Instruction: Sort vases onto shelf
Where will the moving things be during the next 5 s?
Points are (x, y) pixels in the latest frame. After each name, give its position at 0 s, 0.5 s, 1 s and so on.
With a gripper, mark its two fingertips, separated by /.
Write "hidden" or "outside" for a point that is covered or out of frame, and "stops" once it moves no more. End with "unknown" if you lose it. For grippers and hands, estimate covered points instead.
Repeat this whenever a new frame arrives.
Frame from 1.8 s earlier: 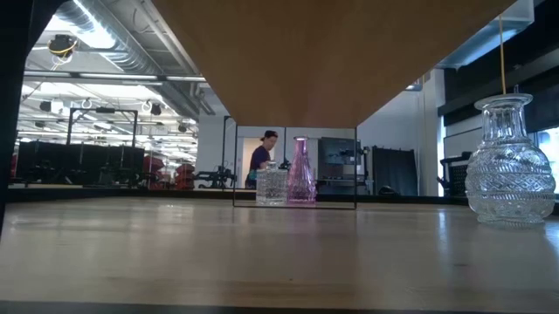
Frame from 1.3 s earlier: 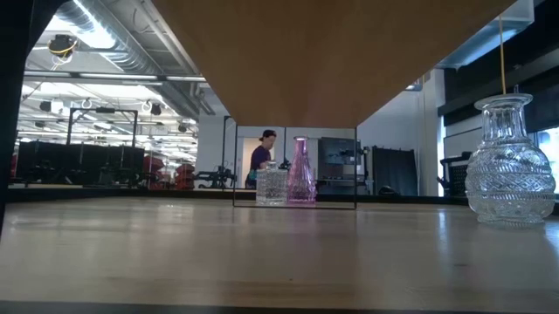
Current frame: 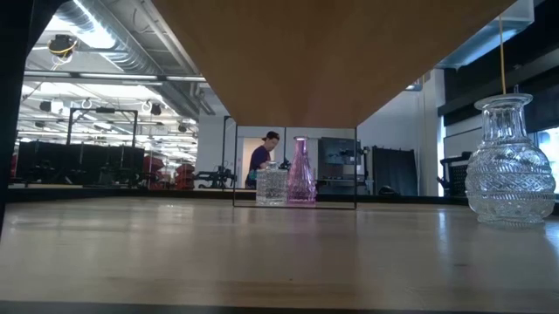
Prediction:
robot's left gripper: (253, 52)/(256, 47) (256, 50)/(258, 45) (258, 49)/(260, 44) (261, 34)/(263, 29) outside outside outside outside outside (253, 13)/(253, 13) (256, 21)/(256, 21)

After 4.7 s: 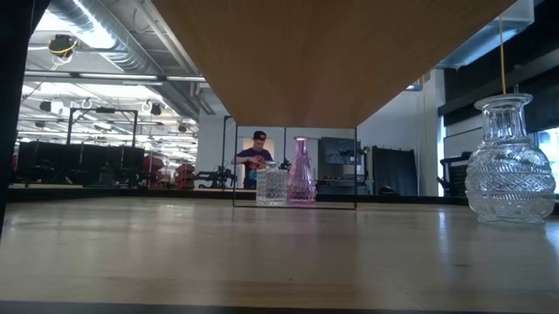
robot's left gripper: (253, 18)/(253, 18) (257, 20)/(257, 20) (263, 1)/(263, 1) outside outside outside outside (303, 12)/(303, 12) (303, 19)/(303, 19) stops
robot's right gripper: (433, 27)/(438, 33) (433, 27)/(438, 33) (433, 26)/(438, 32) (432, 26)/(438, 32) (433, 26)/(439, 32) (435, 25)/(441, 31) (435, 25)/(441, 31) (437, 24)/(443, 31) (437, 24)/(443, 31) (429, 16)/(435, 25) outside/(427, 12)

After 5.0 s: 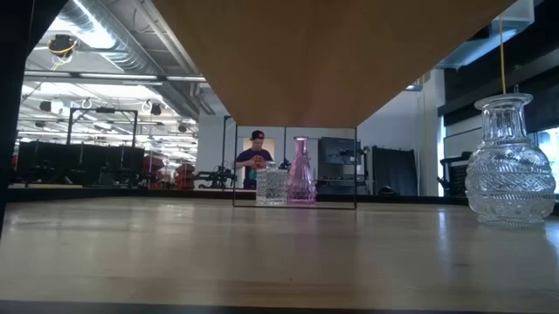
robot's left gripper: (302, 19)/(302, 19) (298, 21)/(298, 21) (299, 20)/(299, 20) (299, 18)/(299, 18) outside outside outside outside (306, 5)/outside (309, 13)/outside (309, 8)/(310, 5)
robot's right gripper: outside/(427, 12) (395, 19)/(399, 24) (387, 21)/(387, 22) (365, 26)/(365, 26) (359, 31)/(359, 31) (360, 30)/(360, 30) (358, 32)/(358, 32) (357, 28)/(357, 28) (358, 20)/(358, 21) (349, 15)/(349, 15) (344, 12)/(344, 12)

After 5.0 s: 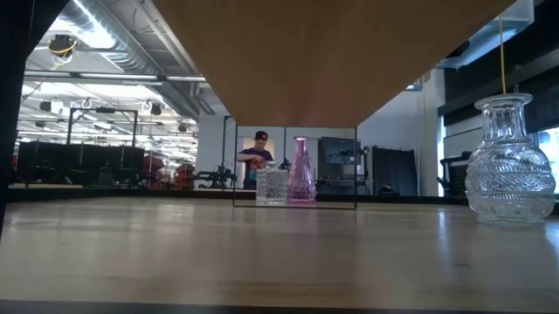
robot's left gripper: (310, 8)/(310, 6) (300, 18)/(300, 15) (294, 34)/(297, 26) (298, 29)/(302, 16) (284, 2)/outside outside outside (300, 7)/(300, 7) outside outside outside
robot's right gripper: (344, 12)/(344, 12) (345, 11)/(345, 12) (345, 11)/(346, 11) (346, 11)/(346, 11) (346, 10)/(346, 10) (345, 10)/(345, 10) (345, 9)/(345, 9) (345, 9)/(345, 9) (363, 5)/(363, 5) outside outside

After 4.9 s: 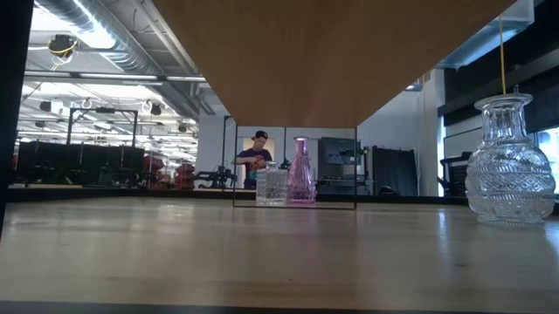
robot's left gripper: outside outside outside outside outside outside outside outside outside outside (135, 64)/(135, 64)

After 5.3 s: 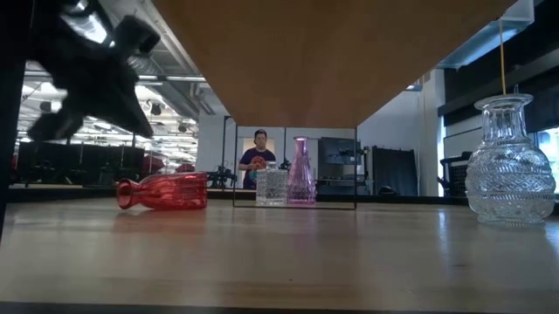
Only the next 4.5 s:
red glass vase: (164, 192) (164, 192) (164, 192) (167, 192) (182, 189) (178, 173) (139, 128) (117, 163) (119, 167) (121, 170)
robot's left gripper: (150, 132)/(150, 132) (133, 155)/(148, 139) (112, 179)/(137, 160) (131, 193)/(154, 173) (149, 180)/(162, 167) (146, 158)/(146, 157) (113, 85)/(114, 85) (122, 125)/(120, 127) (131, 97)/(130, 100) (102, 63)/(113, 51)

